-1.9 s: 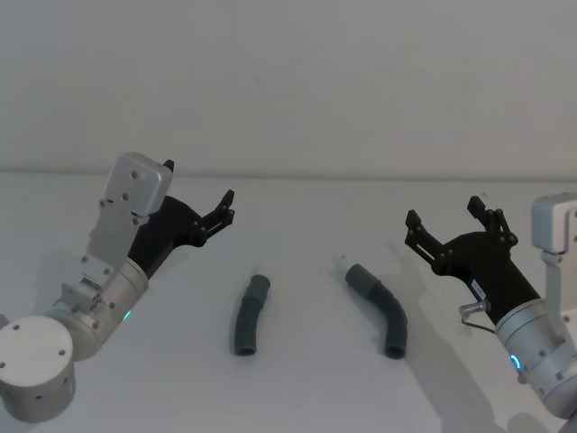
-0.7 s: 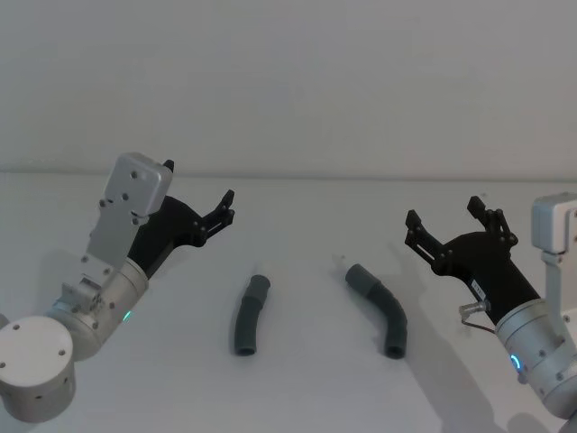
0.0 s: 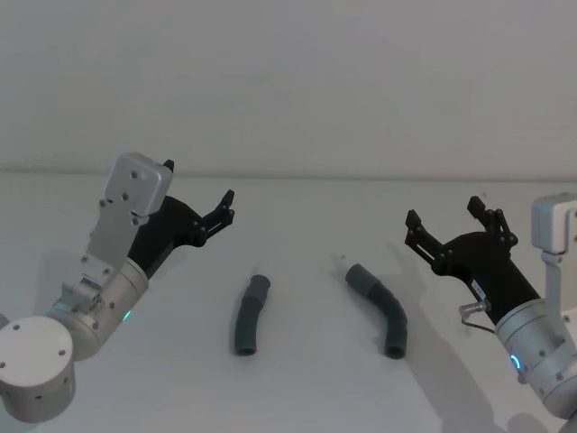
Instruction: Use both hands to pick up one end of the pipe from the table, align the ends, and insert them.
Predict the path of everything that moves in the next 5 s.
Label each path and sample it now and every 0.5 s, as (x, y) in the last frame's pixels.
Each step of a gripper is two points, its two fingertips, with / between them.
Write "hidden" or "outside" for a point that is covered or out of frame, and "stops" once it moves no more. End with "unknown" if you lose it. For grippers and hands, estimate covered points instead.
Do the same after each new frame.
robot's left gripper: (173, 164)/(230, 196) (173, 164)/(230, 196) (173, 164)/(230, 196) (175, 165)/(231, 196) (196, 180)/(249, 213) (220, 217)/(271, 251) (227, 251)/(277, 286) (229, 267)/(279, 303) (229, 280)/(279, 313) (230, 287)/(279, 320) (238, 286)/(286, 320)

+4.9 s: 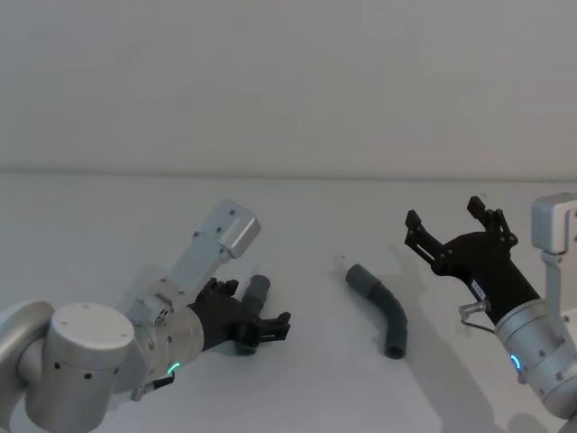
robot's left gripper: (236, 286)/(284, 320) (241, 289)/(289, 321) (250, 294)/(284, 316) (258, 300)/(275, 311) stops
robot's right gripper: (412, 212)/(472, 197) (412, 212)/(473, 197) (412, 212)/(473, 197) (412, 212)/(473, 197) (412, 213)/(472, 198) (409, 241)/(466, 218) (403, 277)/(458, 251) (385, 293)/(440, 271) (374, 292)/(429, 273) (365, 297)/(419, 279) (363, 301)/(415, 284)

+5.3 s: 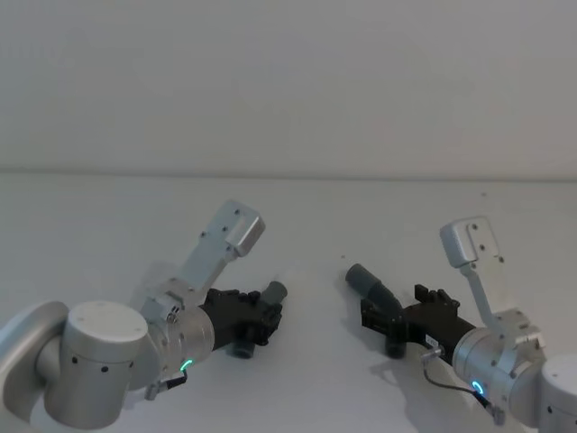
gray hose with white connector: (259, 314) (259, 314) (259, 314) (259, 314) (259, 314) (259, 314) (260, 313) (260, 312) (264, 301) (262, 294) (255, 296)
curved gray hose: (382, 306) (382, 306) (386, 303) (388, 297) (390, 290) (397, 286) (410, 286) (424, 286) (428, 290) (426, 298) (425, 308)
robot's left gripper: (258, 300)/(276, 311) (258, 300)/(276, 311) (258, 300)/(276, 311) (259, 300)/(276, 311) (258, 300)/(276, 311) (258, 300)/(276, 311) (259, 300)/(276, 311) (259, 300)/(276, 311) (265, 286)/(281, 299) (267, 280)/(280, 296) (260, 282)/(271, 301)
robot's right gripper: (364, 303)/(416, 286) (368, 303)/(415, 290) (381, 300)/(402, 294) (389, 299)/(398, 296) (389, 298)/(398, 295) (396, 272)/(404, 270) (410, 271)/(417, 267) (424, 283)/(429, 277) (429, 289)/(434, 282) (428, 298)/(432, 290) (425, 309)/(429, 300)

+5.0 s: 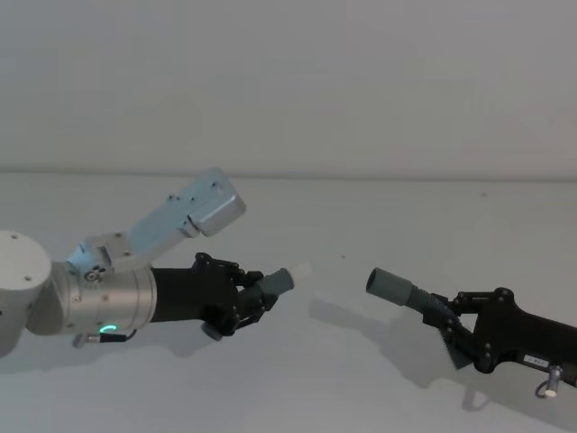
gray hose with white connector: (255, 296) (260, 301) (265, 307) (268, 311) (270, 314) (273, 318) stops
curved gray hose: (425, 308) (417, 315) (410, 323) (407, 326) (406, 328) (405, 329) (404, 327) (402, 327) (400, 329) stops
robot's left gripper: (260, 282)/(271, 301) (268, 287)/(276, 308) (276, 293)/(282, 315) (275, 301)/(279, 324) (279, 304)/(282, 326) (284, 305)/(288, 328) stops
robot's right gripper: (425, 309)/(429, 300) (419, 311)/(422, 302) (412, 323)/(414, 313) (409, 328)/(411, 318) (407, 329)/(409, 319) (406, 330)/(408, 321) (406, 327)/(408, 318) (404, 329)/(406, 319) (403, 331)/(404, 321) (401, 329)/(403, 319) (400, 335)/(401, 325)

